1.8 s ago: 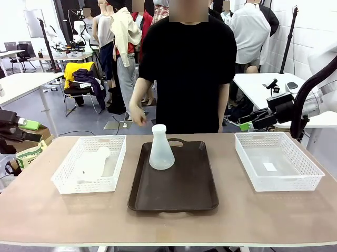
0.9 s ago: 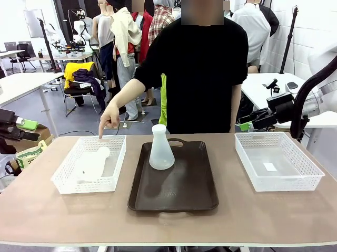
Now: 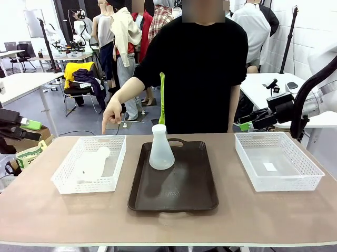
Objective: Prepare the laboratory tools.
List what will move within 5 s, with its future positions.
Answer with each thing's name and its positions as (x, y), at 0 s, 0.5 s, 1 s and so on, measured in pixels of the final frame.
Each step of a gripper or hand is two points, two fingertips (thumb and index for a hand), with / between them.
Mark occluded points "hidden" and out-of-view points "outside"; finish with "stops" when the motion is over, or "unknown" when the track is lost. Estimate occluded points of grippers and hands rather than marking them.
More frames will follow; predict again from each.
hand on the left: (118, 123)/(103, 134) (120, 121)/(105, 132) (121, 120)/(106, 131) (123, 119)/(109, 129) (126, 118)/(113, 124) (143, 125)/(134, 128) outside outside outside outside outside
robot's left gripper: (40, 127)/(41, 137) (72, 121)/(59, 122) (93, 132)/(76, 128) (106, 142)/(88, 138) (110, 152)/(93, 148) (111, 156)/(95, 152) (111, 157)/(95, 153) (109, 160)/(99, 158) stops

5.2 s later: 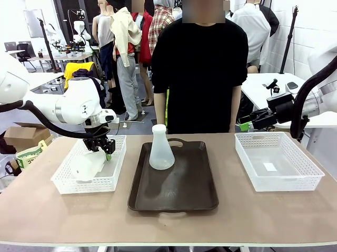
large translucent conical flask with white cap: (88, 164) (88, 164) (86, 162) (79, 152) (73, 146) (74, 144) (83, 133) (106, 125) (108, 128) (112, 138) (131, 147)
hand on the right: outside outside (225, 121)/(227, 123) (208, 109)/(205, 115) (191, 123)/(190, 142) (190, 128)/(189, 148) (190, 127)/(190, 148) (191, 126)/(192, 146) (189, 125)/(190, 145) (188, 125)/(188, 145) (189, 123)/(190, 141)
robot's left gripper: (110, 160)/(101, 159) (110, 160)/(101, 159) (109, 157)/(100, 156) (103, 146)/(92, 145) (99, 139)/(88, 138) (99, 140)/(88, 139) (108, 127)/(99, 124) (134, 110)/(128, 107) (128, 112)/(129, 111) (128, 113)/(129, 111) (157, 140)/(160, 134)

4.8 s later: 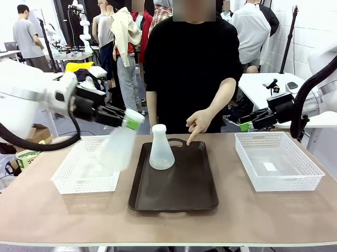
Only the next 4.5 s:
large translucent conical flask with white cap: (119, 144) (150, 152) (169, 159) (176, 166) (181, 172) (186, 174) stops
hand on the right: (187, 125)/(187, 145) (192, 119)/(193, 136) (204, 114)/(205, 124) (214, 111)/(215, 115) outside outside outside outside outside (216, 130)/(217, 133)
robot's left gripper: (138, 125)/(140, 122) (173, 148)/(179, 138) (184, 142)/(189, 132) (189, 154)/(192, 146) (189, 158)/(193, 150) (185, 162)/(191, 149) (182, 164)/(190, 151) stops

